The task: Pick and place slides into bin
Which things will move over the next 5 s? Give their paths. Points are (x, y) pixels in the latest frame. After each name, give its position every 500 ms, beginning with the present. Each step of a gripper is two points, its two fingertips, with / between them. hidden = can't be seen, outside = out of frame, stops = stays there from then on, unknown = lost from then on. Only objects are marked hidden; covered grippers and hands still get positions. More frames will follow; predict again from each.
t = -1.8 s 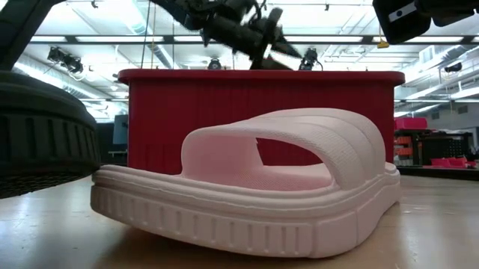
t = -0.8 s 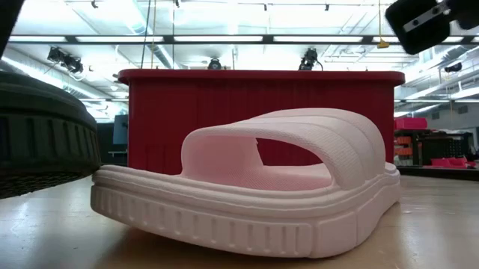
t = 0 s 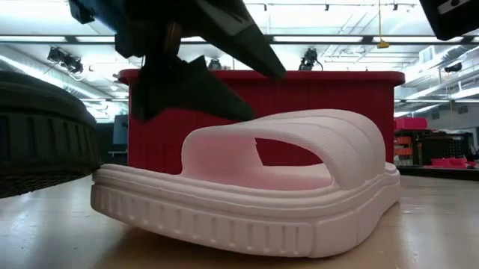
pink slide sandal: (245, 183) (257, 182) (267, 182) (267, 182) (267, 182) (267, 182) (267, 182) (283, 167) (360, 96) (438, 24) (446, 25)
black slide sandal: (41, 136) (42, 211) stops
robot's left gripper: (251, 123)/(278, 82) (260, 122)/(284, 85) (314, 62)/(325, 28) (293, 77)/(286, 59) (318, 39)/(315, 16) outside outside outside outside outside outside
robot's right gripper: outside outside outside outside outside (369, 93)/(352, 119) (361, 102)/(339, 135) (358, 108)/(331, 140) (433, 34)/(426, 40) outside outside

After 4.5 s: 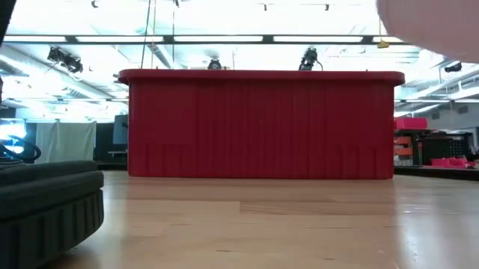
pink slide sandal: (443, 19) (446, 26) (438, 29) (434, 33) (436, 32) (437, 31) (438, 30) (436, 31) (436, 31) (432, 32) (428, 34)
robot's left gripper: outside outside (368, 26)/outside (371, 41)/outside (369, 52)/(386, 19) (373, 50)/(388, 17) (372, 52)/(389, 13) (365, 59)/(381, 25) (378, 47)/(397, 4) (377, 55)/(397, 14) (376, 52)/(385, 33)

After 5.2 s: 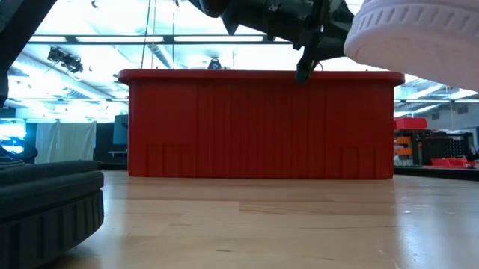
pink slide sandal: (427, 34) (428, 96) (421, 167) (421, 167) (421, 167) (419, 168) (419, 89) hidden (290, 69) hidden hidden
robot's left gripper: (380, 46)/(383, 38) (384, 40)/(384, 39) (380, 51)/(382, 47) (362, 93)/(366, 64) (373, 127)/(382, 100) (392, 158)/(399, 125) (462, 73)/(463, 70) outside (289, 38)/(289, 38) (298, 112)/(299, 111) (300, 129)/(301, 128)
robot's right gripper: outside outside/(444, 14) outside outside outside outside outside outside outside outside outside

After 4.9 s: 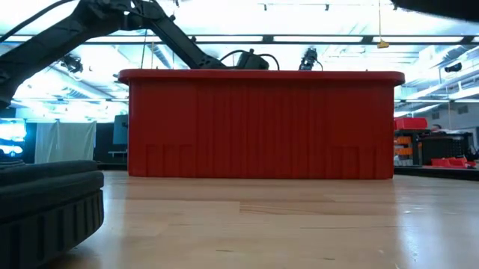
robot's left gripper: (299, 128)/(300, 128) (308, 128)/(309, 125) (306, 135)/(314, 123) (285, 137)/(297, 126) (281, 86)/(290, 77) (289, 55)/(293, 45) (263, 76)/(268, 76) (177, 44)/(181, 44) (134, 23)/(136, 21) (137, 41)/(139, 39) (129, 60)/(131, 57)
robot's right gripper: outside outside outside outside outside (432, 36)/(427, 40) (444, 78)/(438, 82) outside (472, 25)/(460, 30) (415, 47)/(409, 49) (415, 46)/(409, 47)

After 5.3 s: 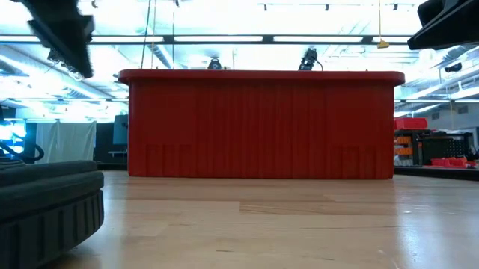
black slide sandal: (42, 211) (42, 211) (42, 211) (42, 211) (49, 211) (83, 210) (90, 209) (90, 209) (90, 209) (91, 209) (94, 210)
black slide sandal: hidden hidden hidden hidden hidden (10, 155) (10, 155) (10, 155) (10, 155) (11, 155) (19, 147)
robot's left gripper: (89, 77)/(85, 63) outside outside outside outside (3, 114)/(8, 89) outside outside outside outside outside

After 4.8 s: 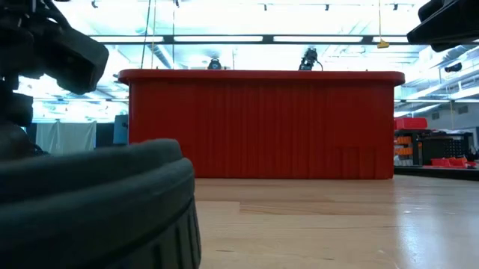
black slide sandal: (12, 154) (28, 137) (204, 24) (241, 44) (263, 56) hidden hidden hidden hidden hidden hidden
robot's left gripper: outside outside outside outside (281, 64)/(281, 63) (302, 111)/(302, 110) (297, 134)/(300, 130) (304, 135)/(312, 122) (303, 121)/(310, 108) (281, 144)/(291, 136) (273, 120)/(281, 111)
robot's right gripper: (414, 36)/(408, 39) (414, 34)/(408, 37) (414, 34)/(408, 37) (408, 36)/(402, 39) (377, 51)/(374, 53) (380, 64)/(376, 65) (385, 65)/(381, 68) (396, 68)/(392, 71) (430, 57)/(423, 62) (426, 54)/(419, 59) (412, 59)/(406, 62)

